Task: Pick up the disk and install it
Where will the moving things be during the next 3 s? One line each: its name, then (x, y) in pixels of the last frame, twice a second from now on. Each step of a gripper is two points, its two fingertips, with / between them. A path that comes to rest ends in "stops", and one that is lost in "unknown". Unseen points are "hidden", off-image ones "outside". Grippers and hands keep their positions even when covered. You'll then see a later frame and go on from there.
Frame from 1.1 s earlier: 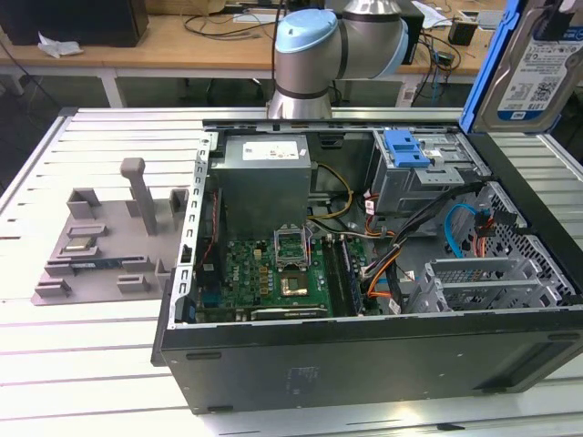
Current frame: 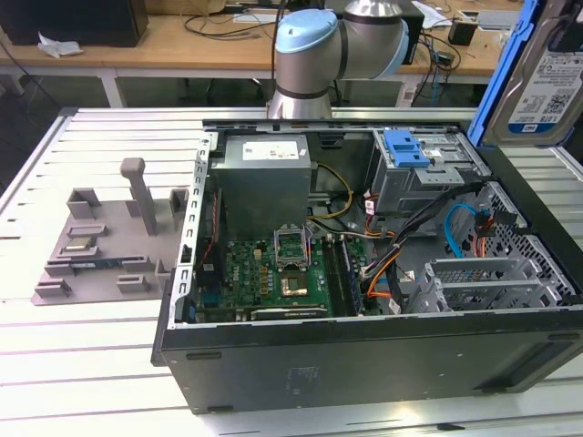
hard disk in blue caddy: (543, 66) (549, 73) (554, 79) (559, 85) (564, 91) (568, 98) (573, 104)
gripper: (547, 43)/(564, 55) (553, 48)/(571, 60) (561, 54)/(580, 67) (568, 59)/outside (576, 66)/outside (581, 72)/outside outside

